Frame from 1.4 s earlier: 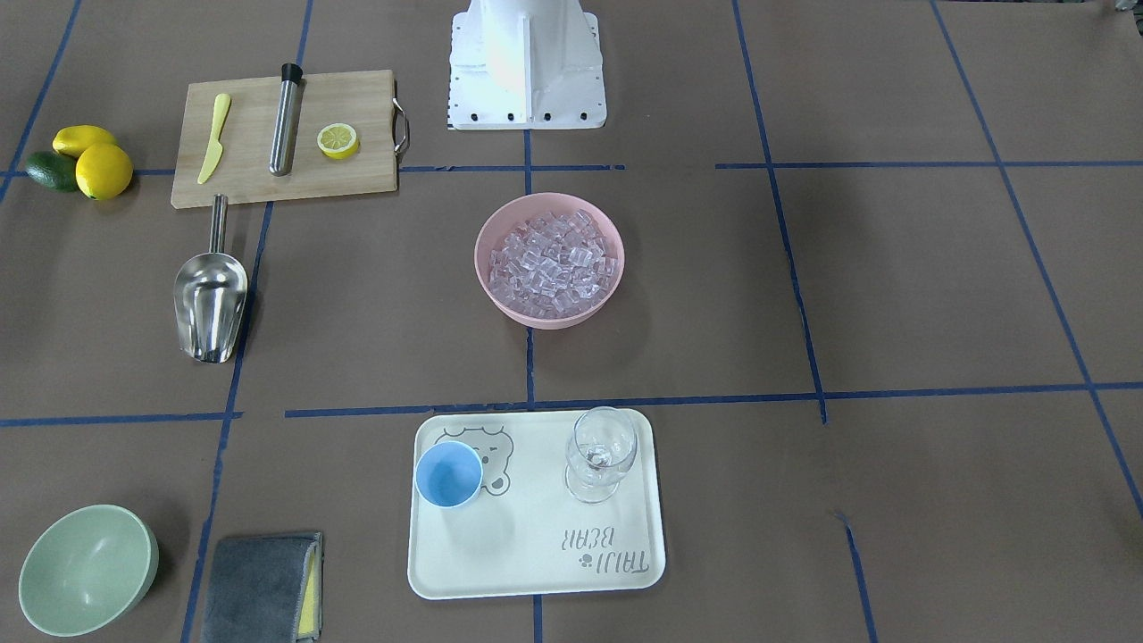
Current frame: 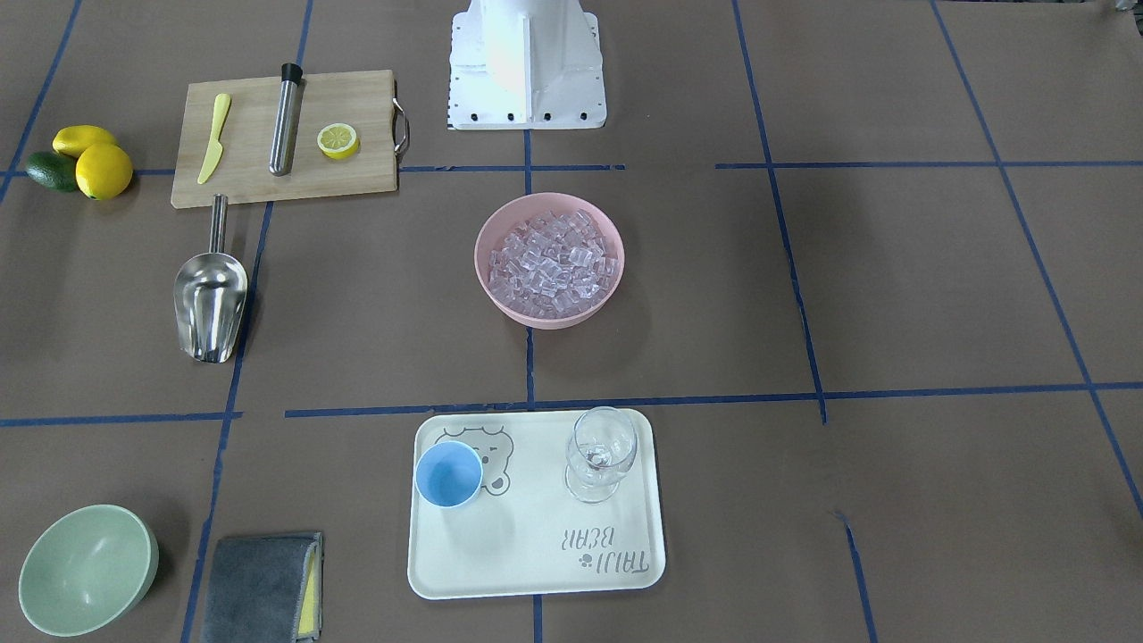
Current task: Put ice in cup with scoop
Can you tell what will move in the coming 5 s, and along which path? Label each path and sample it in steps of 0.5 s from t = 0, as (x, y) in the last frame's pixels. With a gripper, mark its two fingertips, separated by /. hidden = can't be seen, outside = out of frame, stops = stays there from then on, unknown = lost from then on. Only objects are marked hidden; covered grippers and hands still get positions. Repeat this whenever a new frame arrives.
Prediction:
robot's left gripper: outside outside outside (1077, 325)/(1005, 276) (851, 316)/(810, 257) (694, 301)/(670, 245) (611, 295)/(594, 244) (610, 313)/(595, 263) (621, 323)/(605, 272) stops
robot's right gripper: outside outside outside outside outside outside outside outside outside (78, 217)/(0, 231) (192, 201)/(121, 206)

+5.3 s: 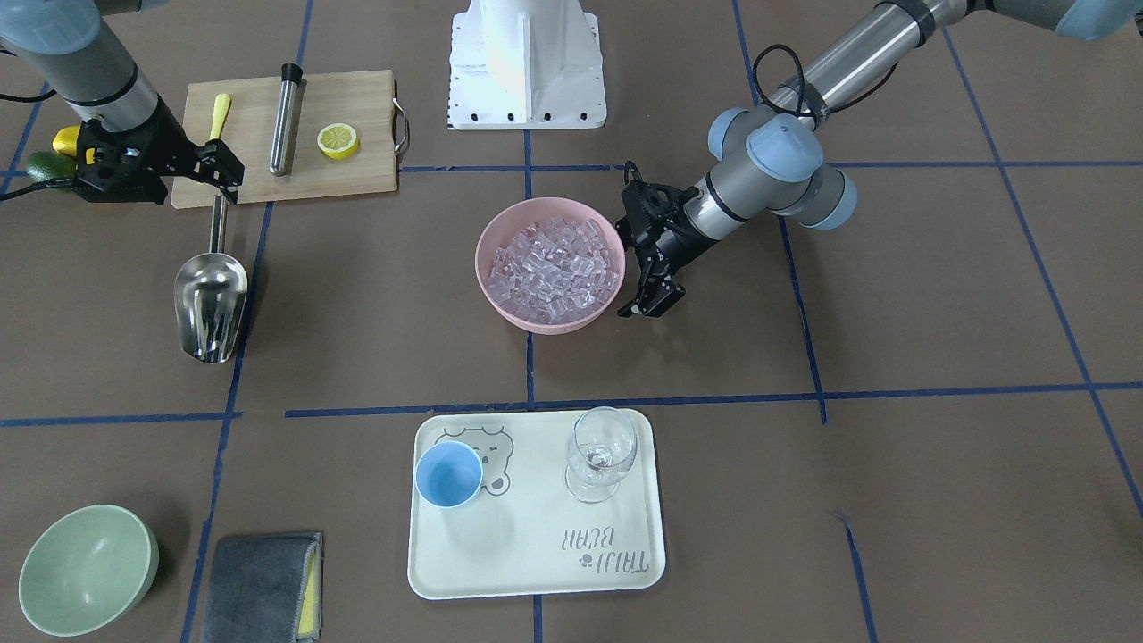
metal scoop: (212, 289) (212, 289) (213, 288) (214, 286) (214, 284) (259, 265) (304, 245) (356, 228) (408, 210) (457, 195) (474, 196)
robot's right gripper: (233, 200)/(166, 200) (251, 219)/(191, 220) (245, 229)/(206, 230) (237, 229)/(215, 230) (234, 223)/(219, 224) (248, 196)/(232, 197) (305, 172)/(289, 176) (340, 146)/(325, 152) (373, 141)/(360, 148) (401, 135)/(389, 143) (426, 131)/(415, 139)

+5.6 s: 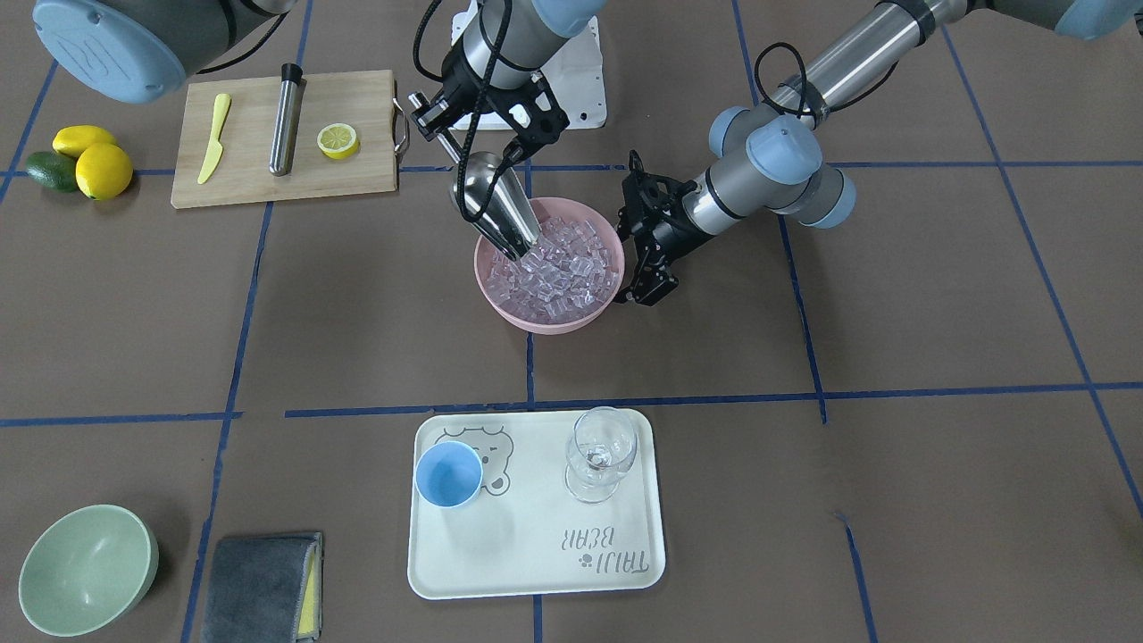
metal scoop: (495, 198) (505, 211) (517, 224) (523, 234) (514, 240) (508, 240) (504, 234) (501, 228) (460, 277) (411, 339) (361, 401)
small portion of clear ice cubes: (550, 268) (550, 269) (552, 270) (551, 268) (539, 263) (528, 257) (518, 248) (507, 239) (466, 291) (418, 355) (370, 420)
robot's right gripper: (437, 127)/(426, 134) (451, 139)/(440, 147) (467, 167)/(457, 175) (467, 194)/(458, 202) (456, 207)/(447, 215) (449, 200)/(440, 208) (454, 195)/(444, 204) (430, 180)/(417, 188) (390, 203)/(374, 209) (350, 284)/(333, 291) (303, 320)/(287, 329)

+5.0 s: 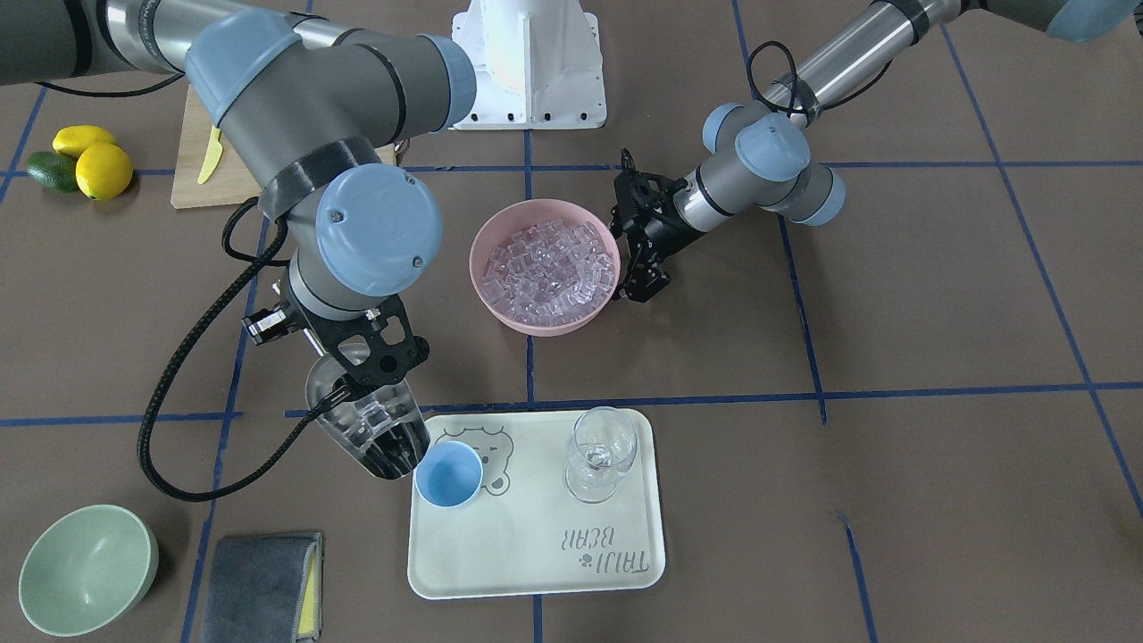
metal scoop: (359, 404) (357, 395) (354, 386) (352, 379) (352, 379) (332, 379) (283, 379) (219, 338) (148, 277) (157, 276) (173, 276)
small portion of clear ice cubes: (368, 423) (395, 441) (421, 458) (445, 474) stops
robot's right gripper: (304, 321)/(287, 329) (299, 315)/(283, 325) (289, 290)/(273, 301) (287, 285)/(270, 296) (287, 285)/(270, 296) (286, 287)/(268, 297) (256, 274)/(234, 281) (193, 208)/(171, 210) (172, 192)/(153, 192) (190, 206)/(174, 205) (217, 208)/(202, 207)

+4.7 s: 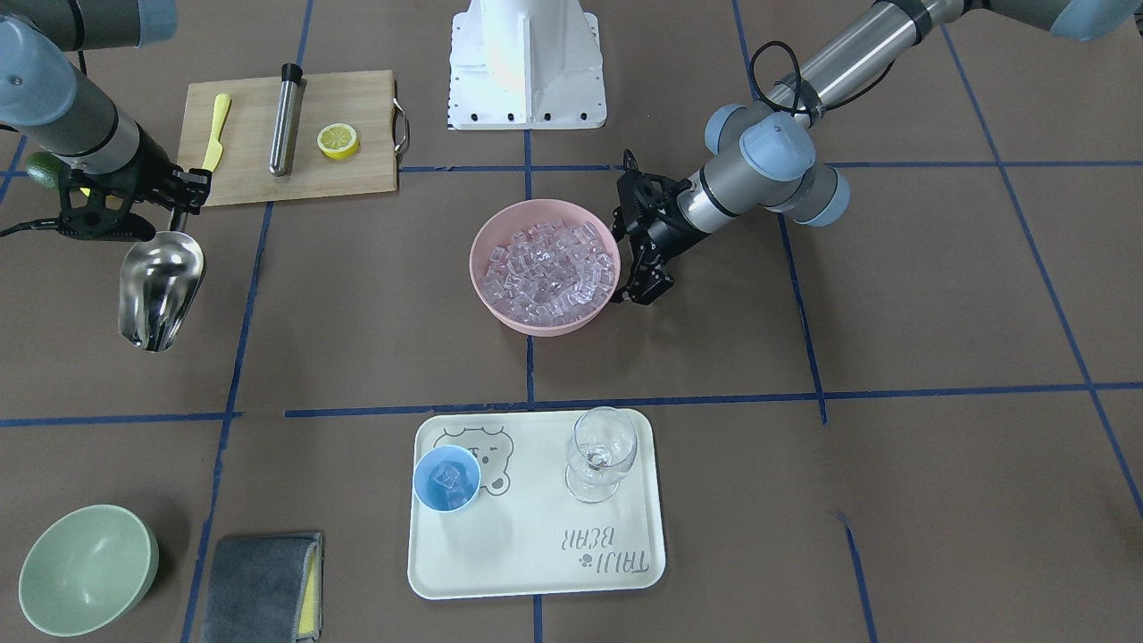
metal scoop: (163, 277) (183, 274) (204, 272) (222, 270) stops
robot's left gripper: (610, 304)/(600, 253) (611, 303)/(600, 254) (611, 303)/(600, 254) (610, 303)/(600, 253) (610, 303)/(600, 253) (610, 303)/(600, 253) (610, 302)/(599, 252) (618, 310)/(606, 260) (655, 336)/(637, 284) (843, 391)/(796, 338) (1096, 413)/(1010, 368)
robot's right gripper: (204, 209)/(189, 208) (224, 207)/(210, 207) (234, 205)/(219, 205) (240, 207)/(226, 206) (244, 208)/(228, 208) (268, 210)/(208, 209) (239, 233)/(167, 235) (83, 250)/outside outside outside outside

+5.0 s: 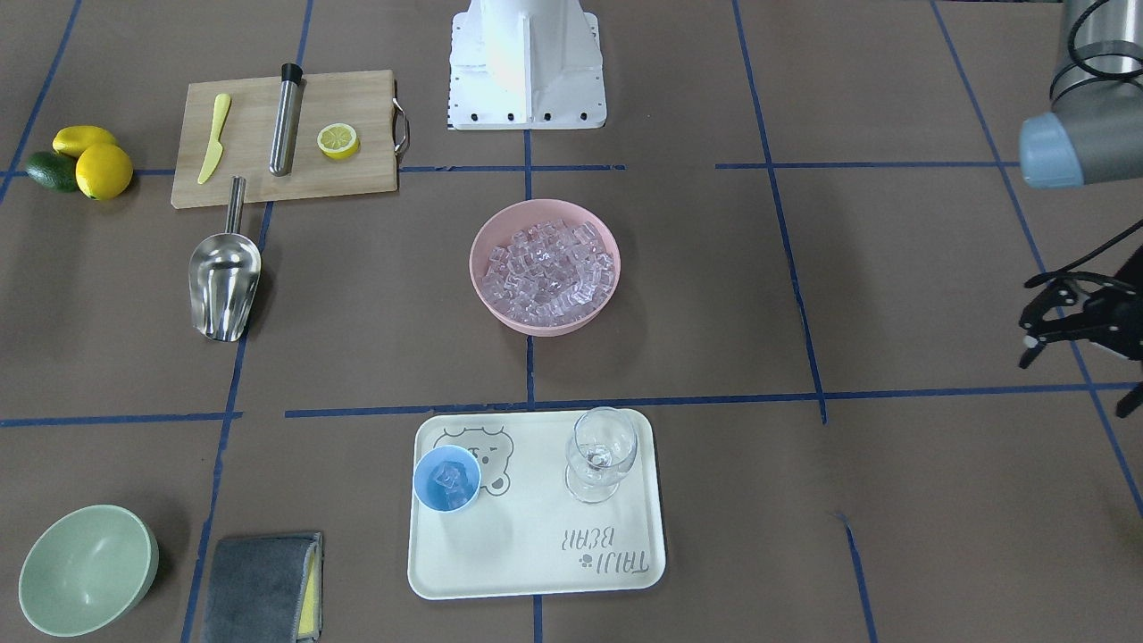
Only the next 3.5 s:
robot's left gripper: (1107, 411)/(1020, 367) outside outside outside stops

